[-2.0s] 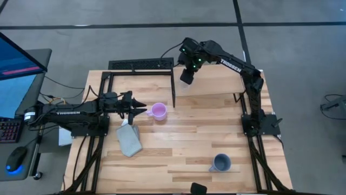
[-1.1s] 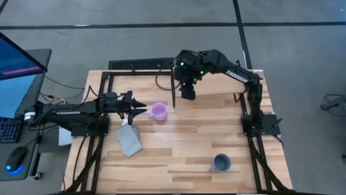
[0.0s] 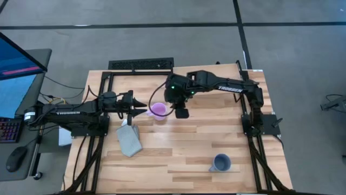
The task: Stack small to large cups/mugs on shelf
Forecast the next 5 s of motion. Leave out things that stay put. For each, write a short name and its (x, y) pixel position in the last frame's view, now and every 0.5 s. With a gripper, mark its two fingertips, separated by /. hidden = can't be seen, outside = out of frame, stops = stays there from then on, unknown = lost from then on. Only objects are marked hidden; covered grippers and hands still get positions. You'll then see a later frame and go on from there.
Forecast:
pink mug: (158, 112) (158, 112) (158, 112) (158, 112) (158, 112) (158, 112) (159, 111) (161, 110) (163, 109) hidden (174, 96)
robot's right gripper: (171, 108)/(170, 103) (165, 116)/(164, 111) (163, 116)/(163, 112) (162, 121)/(161, 117) (161, 117)/(160, 113) (161, 117)/(160, 113) (161, 118)/(161, 114) (162, 116)/(162, 115) (165, 119)/(165, 119) (168, 122)/(168, 122) (176, 104)/(175, 104)

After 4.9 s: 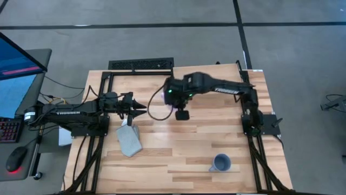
pink mug: (171, 97) (187, 87) (205, 75) stops
robot's right gripper: (173, 107)/(173, 107) (189, 94)/(189, 94) (204, 81)/(204, 81) (209, 79)/(209, 79) (204, 80)/(204, 80) (203, 80)/(204, 79) (204, 81)/(204, 80) (204, 81)/(204, 79) (203, 82)/(204, 78) (204, 78)/(205, 73) (203, 81)/(204, 75)

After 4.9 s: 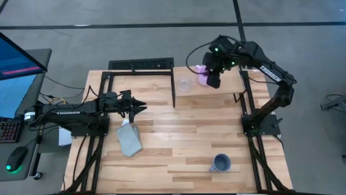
robot's right gripper: (204, 76)/(205, 70) (202, 103)/(201, 98) (194, 106)/(191, 101) (211, 118)/(209, 115) (221, 117)/(221, 114) (214, 133)/(214, 129) (218, 145)/(216, 137) (213, 151)/(211, 143) (219, 156)/(217, 147) (222, 157)/(220, 148) (222, 159)/(219, 150)

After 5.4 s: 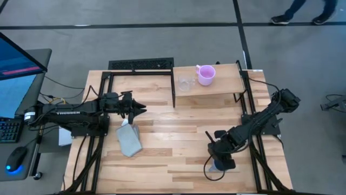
blue-grey mug: (221, 163) (222, 164) (221, 158) (223, 146) (225, 128) (223, 103) (225, 82) (230, 74) (228, 74) (229, 75) (230, 75)
robot's right gripper: (221, 157)/(220, 152) (221, 156)/(221, 155) (221, 151)/(221, 150) (222, 140)/(222, 140) (225, 124)/(225, 123) (225, 95)/(226, 94) (229, 77)/(230, 77) (237, 69)/(237, 69) (233, 69)/(234, 69) (237, 68)/(237, 67) (236, 71)/(237, 71)

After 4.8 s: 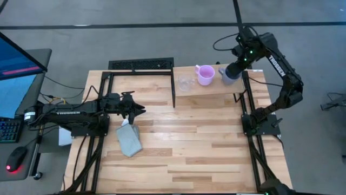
robot's left gripper: (145, 108)/(146, 111) (145, 108)/(146, 111) (145, 108)/(146, 111) (145, 108)/(146, 111) (145, 108)/(146, 111) (145, 108)/(146, 111) (145, 108)/(146, 111) (147, 109)/(147, 112) (148, 117)/(148, 117) (145, 117)/(145, 117) (141, 109)/(141, 109)
robot's right gripper: (236, 70)/(237, 70) (237, 73)/(237, 73) (236, 74)/(238, 72) (235, 74)/(239, 72) (234, 70)/(239, 66) (231, 64)/(235, 60) (223, 74)/(225, 70) (218, 92)/(218, 92) (207, 110)/(207, 110) (200, 120)/(200, 120) (201, 115)/(201, 115)

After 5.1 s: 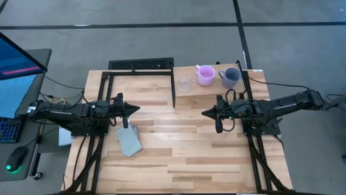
robot's right gripper: (202, 114)/(202, 114) (206, 110)/(206, 109) (208, 106)/(208, 106) (209, 100)/(209, 100) (209, 103)/(209, 103) (210, 103)/(210, 102) (210, 102)/(210, 102) (210, 103)/(210, 102) (210, 103)/(210, 103) (209, 105)/(209, 103) (209, 107)/(209, 105)

